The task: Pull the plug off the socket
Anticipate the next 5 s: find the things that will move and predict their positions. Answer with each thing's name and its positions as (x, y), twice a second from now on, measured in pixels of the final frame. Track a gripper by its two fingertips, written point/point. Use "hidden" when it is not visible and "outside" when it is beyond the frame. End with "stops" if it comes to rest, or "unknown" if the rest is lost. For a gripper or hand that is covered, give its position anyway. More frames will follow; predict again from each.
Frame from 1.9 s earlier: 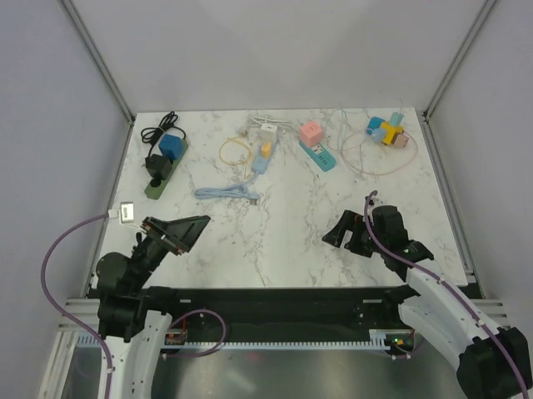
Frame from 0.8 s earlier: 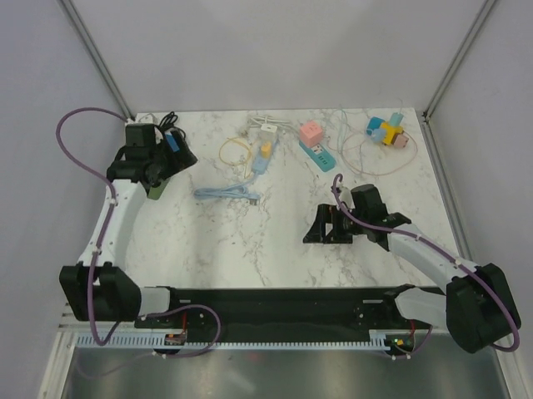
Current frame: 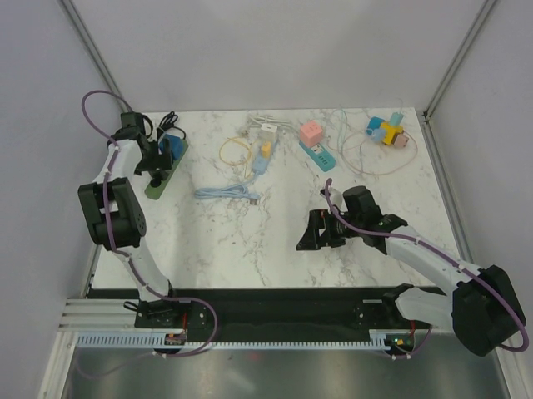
green power strip: (167, 169) (167, 169) (171, 173) (196, 195) (213, 212) (225, 219) (232, 221) (234, 219) (234, 221) (236, 222) (240, 220)
black cube plug: (158, 166) (158, 166) (163, 170) (190, 194) (205, 213) (214, 221) (220, 224) stops
blue cube plug: (172, 146) (172, 147) (176, 150) (198, 171) (214, 187) (222, 194) (227, 196) stops
robot's left gripper: (142, 173)/(168, 171) (151, 165)/(173, 164) (158, 170)/(178, 167) (184, 194)/(204, 190) (198, 214)/(218, 208) (212, 220)/(229, 212) (218, 225)/(233, 217) stops
robot's right gripper: (297, 247)/(315, 244) (297, 247)/(314, 244) (295, 241)/(312, 239) (294, 238)/(312, 235) (265, 231)/(281, 229) (228, 243)/(239, 240) (231, 245)/(237, 245) (232, 244)/(238, 244) (239, 246)/(244, 247) (239, 243)/(246, 243) (247, 242)/(252, 243)

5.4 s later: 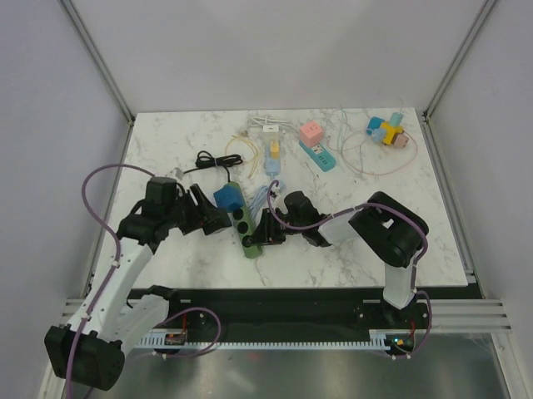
black cube plug: (216, 221) (171, 242) (174, 246) (176, 249) (182, 249) stops
blue cube plug: (227, 198) (227, 199) (226, 200) (225, 200) (222, 201) (222, 202) (224, 205) (227, 208) (227, 208) (224, 207) (219, 214)
robot's left gripper: (205, 222)/(220, 213) (159, 245)/(174, 230) (153, 255)/(166, 239) (150, 254)/(169, 231) (195, 207)/(217, 193) (210, 209)/(232, 197) (217, 209)/(232, 201) (220, 216)/(234, 209) (220, 215)/(234, 208) (214, 213)/(228, 207) (210, 219)/(224, 211)
robot's right gripper: (249, 242)/(255, 242) (251, 242)/(257, 241) (251, 242)/(257, 241) (250, 243)/(256, 242) (250, 243)/(255, 242) (249, 243)/(255, 242) (249, 244)/(255, 242) (242, 239)/(253, 235) (240, 232)/(246, 230) (232, 233)/(238, 233) (251, 213)/(260, 212)

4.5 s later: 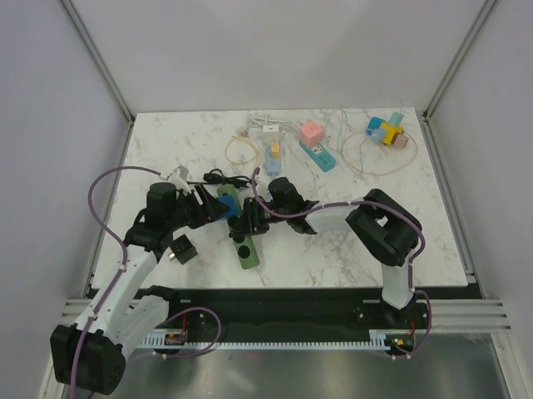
green power strip: (238, 226) (249, 213) (231, 187) (201, 169) (195, 177) (200, 183) (205, 186) stops
blue cube plug: (223, 207) (218, 215) (216, 230) (214, 243) (217, 234) (219, 225) stops
robot's left gripper: (214, 213)/(228, 207) (209, 219)/(224, 211) (207, 245)/(222, 236) (206, 250)/(220, 239) (203, 249)/(222, 235) (202, 240)/(220, 227) (202, 231)/(218, 219) (209, 228)/(224, 217) (213, 228)/(227, 219) (219, 230)/(232, 222) (219, 229)/(232, 222)
robot's right gripper: (233, 233)/(238, 233) (251, 213)/(260, 212) (226, 188)/(235, 187) (189, 173)/(195, 174) (181, 185)/(190, 185) (185, 177)/(203, 173) (246, 136)/(268, 131) (272, 171)/(287, 168) (272, 173)/(286, 170) (269, 170)/(280, 169) (278, 174)/(280, 173)

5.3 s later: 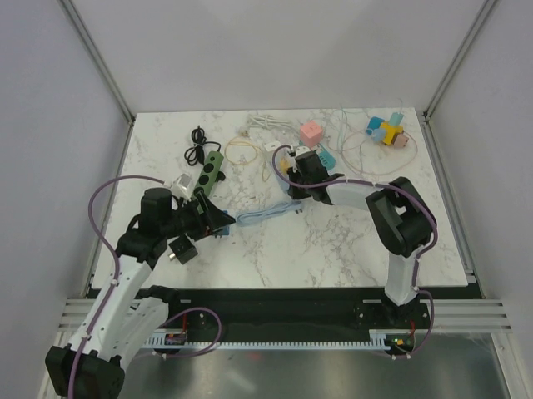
light blue power strip: (280, 171) (286, 196) (286, 202) (286, 203) (286, 203) (286, 203) (286, 204) (288, 211) (292, 212) stops
white charger plug: (273, 150) (281, 174) (280, 179) (280, 179) (280, 179) (280, 179) (280, 179) hidden (283, 188) (283, 188) hidden
yellow charger plug: (284, 165) (291, 192) (288, 198) (288, 198) (288, 198) (288, 198) (288, 199) (287, 206) (291, 208) (291, 210) (291, 213)
robot's left gripper: (221, 227)/(234, 219) (248, 225)/(262, 219) (268, 213)/(284, 209) (270, 177)/(292, 172) (267, 181)/(289, 176) (270, 181)/(292, 177) (273, 183)/(289, 181) (276, 189)/(291, 188) (282, 190)/(295, 188) (279, 192)/(293, 190) (275, 199)/(287, 195)
robot's right gripper: (291, 192)/(293, 192) (294, 222)/(297, 222) (295, 222)/(312, 217) (302, 226)/(323, 221) (296, 236)/(316, 232) (293, 235)/(313, 230) (298, 223)/(317, 223) (299, 195)/(314, 200) (295, 195)/(305, 198) (295, 200)/(297, 201) (295, 205)/(299, 207)

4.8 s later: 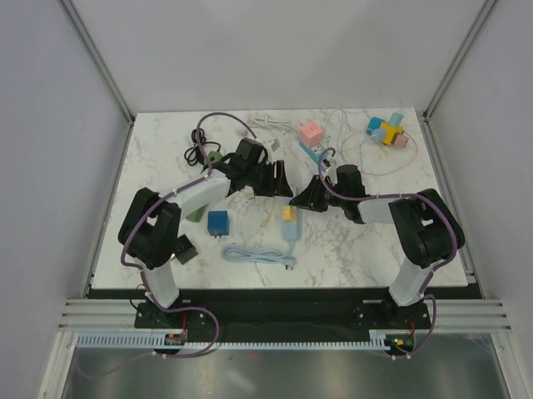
light blue power strip: (291, 214) (300, 214) stops
yellow charger plug: (289, 214) (297, 211) (300, 212) (300, 212) (300, 212) (299, 213) (299, 214) (297, 214) (297, 216) stops
robot's left gripper: (278, 194)/(291, 194) (273, 194)/(286, 190) (244, 214)/(259, 211) (215, 246)/(231, 239) (203, 250)/(219, 240) (203, 247)/(222, 235) (248, 210)/(267, 204) (285, 198)/(304, 196) (290, 215)/(307, 213) (294, 220)/(302, 219) (291, 221)/(299, 219)
robot's right gripper: (293, 202)/(297, 204) (302, 203)/(306, 205) (304, 203)/(309, 205) (305, 203)/(309, 205) (305, 203)/(309, 205) (303, 204)/(308, 206) (302, 205)/(307, 207) (301, 205)/(305, 206) (300, 205)/(304, 207) stops

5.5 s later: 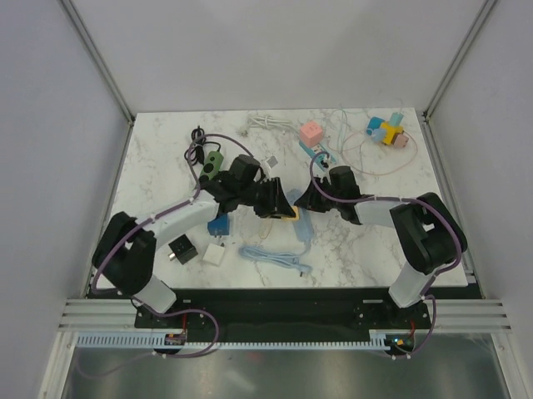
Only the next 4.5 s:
light blue power strip: (301, 214) (287, 196) (267, 176) (257, 169) stops
yellow charger plug: (291, 214) (266, 208) (239, 208) (216, 217) (219, 232) (226, 239) stops
teal power strip: (317, 153) (317, 153) (317, 153) (317, 153) (317, 153) (317, 153) (317, 154) (313, 168) (321, 212) (318, 220)
pink cube plug: (311, 133) (311, 133) (311, 133) (311, 133) hidden hidden (310, 134) (309, 146) (317, 189) (314, 199)
robot's left gripper: (288, 216)/(294, 215) (265, 211)/(272, 210) (228, 207)/(236, 207) (211, 227)/(219, 224) (199, 235)/(218, 224) (203, 219)/(220, 210) (210, 216)/(224, 210) (221, 217)/(234, 211) (252, 220)/(269, 216) (287, 211)/(308, 207)
robot's right gripper: (298, 203)/(304, 204) (291, 189)/(296, 190) (259, 162)/(265, 162) (252, 157)/(258, 157) (255, 153)/(274, 150) (317, 148)/(340, 146) (315, 161)/(334, 157) (311, 176)/(324, 173) (320, 224)/(334, 222) (311, 228)/(336, 226)

